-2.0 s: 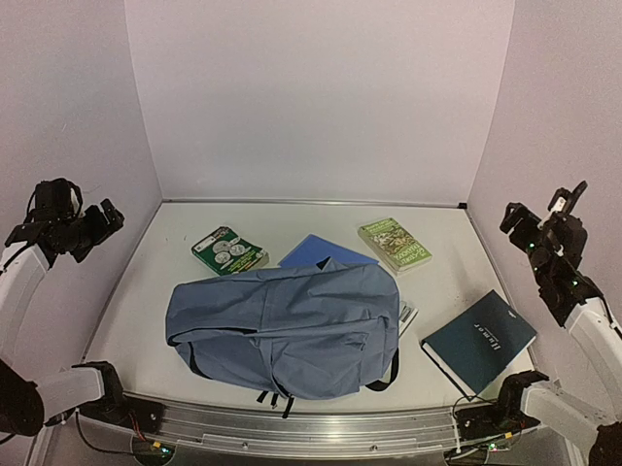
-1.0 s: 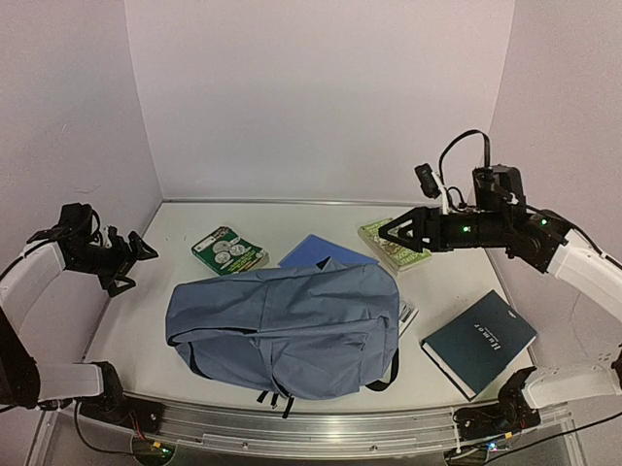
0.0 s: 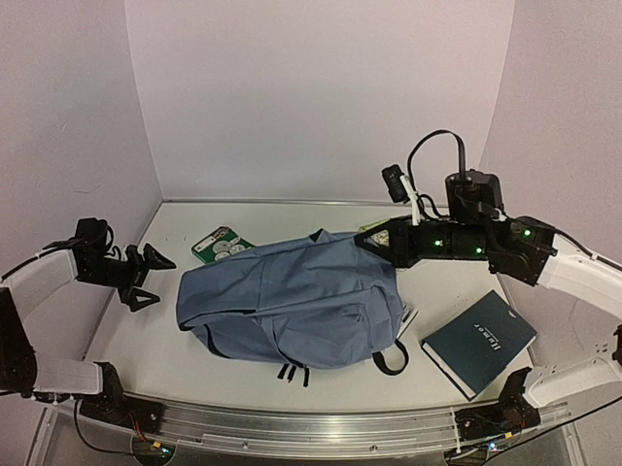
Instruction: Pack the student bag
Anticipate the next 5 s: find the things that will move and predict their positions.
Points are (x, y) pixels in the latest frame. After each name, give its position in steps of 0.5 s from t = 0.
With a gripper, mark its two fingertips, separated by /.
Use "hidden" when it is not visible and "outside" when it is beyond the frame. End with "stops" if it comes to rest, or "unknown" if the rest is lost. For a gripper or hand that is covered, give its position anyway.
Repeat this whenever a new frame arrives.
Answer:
blue-gray backpack: (292, 302) (272, 289) (263, 322) (253, 364) (254, 360) (258, 342) (258, 335) (258, 330) (259, 330) (259, 324) (259, 324)
left gripper: (176, 266)/(159, 299) (170, 258)/(153, 291) (165, 261)/(145, 292) (167, 280)/(148, 312) (192, 295)/(169, 316) (202, 281)/(195, 288) (195, 263)/(178, 279) (189, 267)/(165, 291) (190, 292)/(184, 297) (191, 289)/(188, 292) (190, 288)/(188, 291)
right gripper: (354, 240)/(356, 237) (322, 257)/(324, 254) (326, 300)/(329, 295) (328, 303)/(332, 294) (324, 323)/(328, 316) (320, 315)/(322, 309) (315, 296)/(314, 290) (315, 293)/(306, 283) (319, 285)/(314, 279) (319, 263)/(315, 259) (325, 244)/(317, 240)

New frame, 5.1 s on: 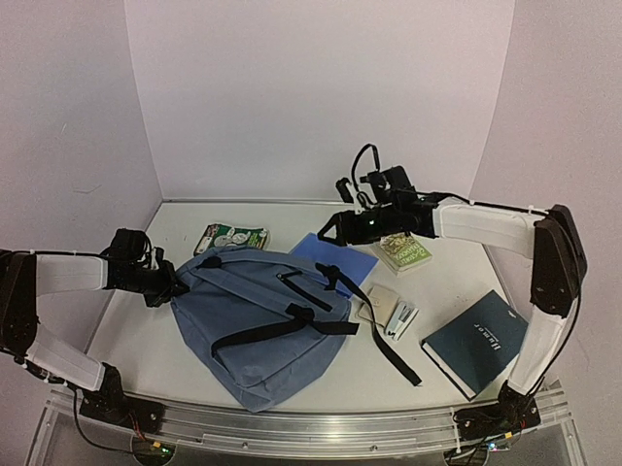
left gripper: (190, 288)/(188, 291) (190, 288)/(188, 291) (190, 288)/(188, 291) (190, 289)/(188, 292) (190, 289)/(188, 292) (187, 284)/(184, 287) (195, 274)/(192, 278) (196, 281)/(193, 285) (197, 289)/(194, 292) (205, 280)/(202, 283) (200, 255)/(187, 264)
right gripper: (327, 241)/(318, 236) (316, 275)/(305, 267) (294, 275)/(291, 271) (297, 276)/(294, 272) (302, 279)/(299, 276) (319, 318)/(317, 315) (319, 335)/(316, 331) (319, 331)/(316, 327) (320, 326)/(317, 322) (315, 334)/(312, 330) (345, 316)/(333, 310)

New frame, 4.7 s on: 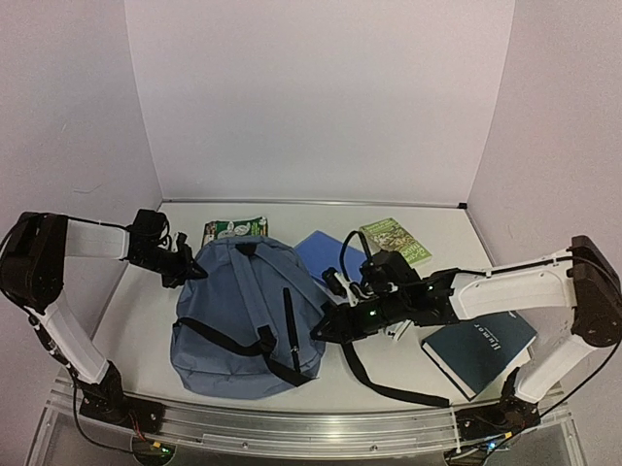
beige snap wallet: hidden (378, 307) (378, 307) (378, 307) (379, 308) (381, 310) (368, 305) (360, 299) (357, 297) (355, 283) (355, 261)
small white stapler: (400, 319) (400, 319) (400, 319) (401, 320) (403, 322) (409, 327) stops
left gripper: (208, 275)/(205, 278) (196, 246)/(177, 258) (194, 238)/(170, 254) (195, 239)/(170, 255) (197, 240)/(173, 256) (198, 242)/(174, 257) (199, 243)/(175, 258) (199, 243)/(175, 258) (205, 245)/(181, 260) (245, 243)/(221, 255) (308, 238)/(284, 247)
right gripper: (313, 338)/(310, 334) (361, 306)/(344, 298) (380, 298)/(361, 291) (387, 301)/(370, 296) (394, 307)/(375, 302) (403, 313)/(380, 306) (392, 309)/(370, 303) (374, 298)/(363, 294) (370, 294)/(365, 290) (368, 274)/(366, 270) (365, 243)/(367, 240)

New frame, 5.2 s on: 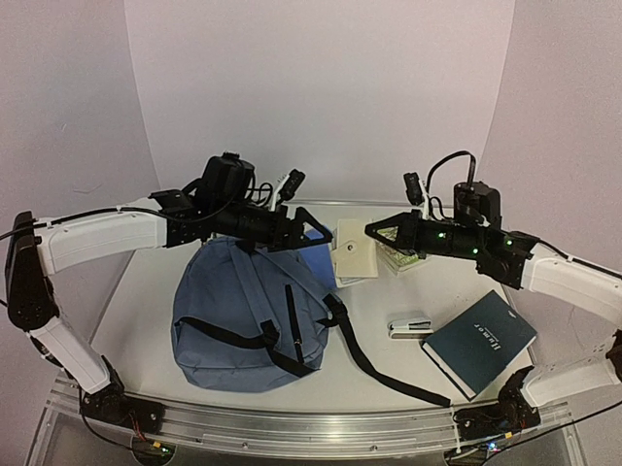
beige snap wallet: (355, 252) (343, 259) (336, 261) (336, 257) (332, 265) (308, 294) (312, 299) (317, 298) (319, 298) (319, 295) (319, 291)
left gripper: (332, 236)/(309, 244) (336, 243)/(326, 248) (335, 245)/(332, 249) (333, 241)/(329, 245) (311, 256)/(286, 262) (284, 278)/(245, 286) (284, 286)/(242, 294) (296, 302)/(253, 303) (290, 312)/(254, 312) (283, 316)/(258, 316) (278, 318)/(264, 318)
right gripper: (364, 230)/(367, 228) (349, 231)/(353, 230) (340, 238)/(350, 240) (339, 255)/(348, 256) (333, 264)/(336, 262) (307, 292)/(309, 290) (310, 297)/(313, 295) (315, 296)/(317, 294) (317, 296)/(320, 294) (317, 293)/(320, 291) (317, 289)/(320, 287)

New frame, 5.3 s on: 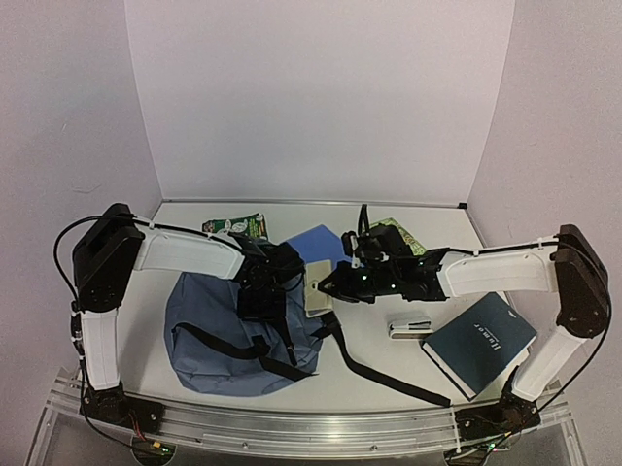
beige snap wallet: (319, 288) (302, 301) (290, 307) (286, 308) (284, 318) (279, 332) (269, 328) (269, 327) (269, 326) hidden hidden
left gripper: (275, 320)/(268, 320) (269, 316)/(263, 317) (265, 314)/(259, 315) (263, 314)/(258, 315) (262, 314)/(257, 315) (262, 313)/(256, 314) (264, 313)/(259, 314) (264, 312)/(258, 313) (263, 312)/(257, 313) (267, 306)/(261, 307) (273, 299)/(267, 300)
right gripper: (317, 286)/(320, 284) (301, 299)/(303, 297) (290, 306)/(293, 304) (286, 306)/(289, 305) (285, 317)/(288, 315) (277, 331)/(280, 329) (271, 328)/(274, 326) (275, 328)/(277, 323) (277, 329)/(278, 322) (279, 334)/(278, 329) (281, 340)/(279, 335)

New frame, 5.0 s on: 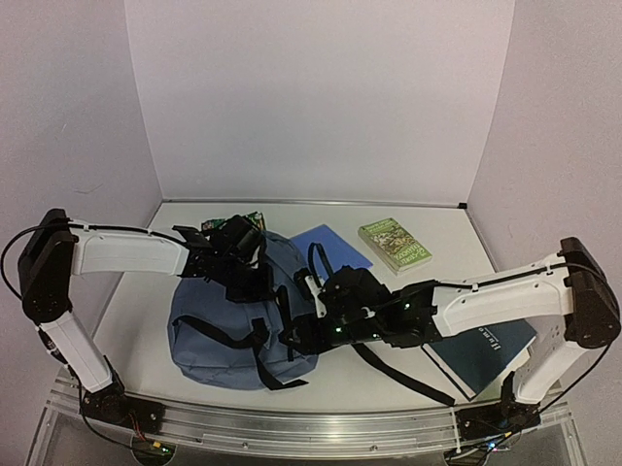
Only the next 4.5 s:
left gripper: (273, 299)/(267, 300) (272, 311)/(260, 313) (268, 329)/(249, 331) (265, 355)/(259, 356) (268, 363)/(263, 364) (268, 363)/(263, 364) (266, 363)/(261, 364) (263, 364)/(258, 365) stops
right gripper: (281, 341)/(279, 336) (286, 353)/(283, 348) (289, 362)/(286, 357) (278, 371)/(274, 366) (286, 345)/(281, 341) (291, 360)/(286, 355) (291, 375)/(286, 369) (279, 387)/(274, 382) (264, 391)/(260, 387) (288, 360)/(285, 355)

